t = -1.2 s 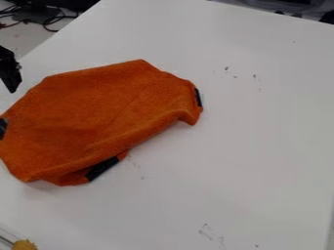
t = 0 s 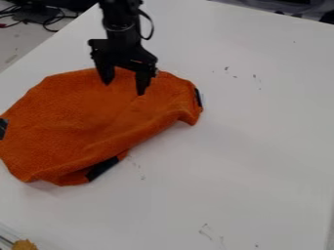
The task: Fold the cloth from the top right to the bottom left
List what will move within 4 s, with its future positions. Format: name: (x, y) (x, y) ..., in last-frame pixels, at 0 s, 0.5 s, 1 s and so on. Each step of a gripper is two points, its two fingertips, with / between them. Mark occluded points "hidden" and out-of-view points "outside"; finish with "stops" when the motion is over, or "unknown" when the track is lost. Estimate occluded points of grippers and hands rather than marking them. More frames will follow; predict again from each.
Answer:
orange cloth: (92, 118) (92, 118) (92, 118) (91, 118) (89, 120) (80, 120) (68, 120) (45, 119) (40, 122)
black robot gripper: (107, 85)/(140, 95) (149, 88)/(183, 100) (170, 96)/(203, 105) (184, 103)/(213, 109) (182, 104)/(194, 106) (146, 82)/(151, 82) (86, 44)/(90, 43) outside (0, 85)/(1, 93)

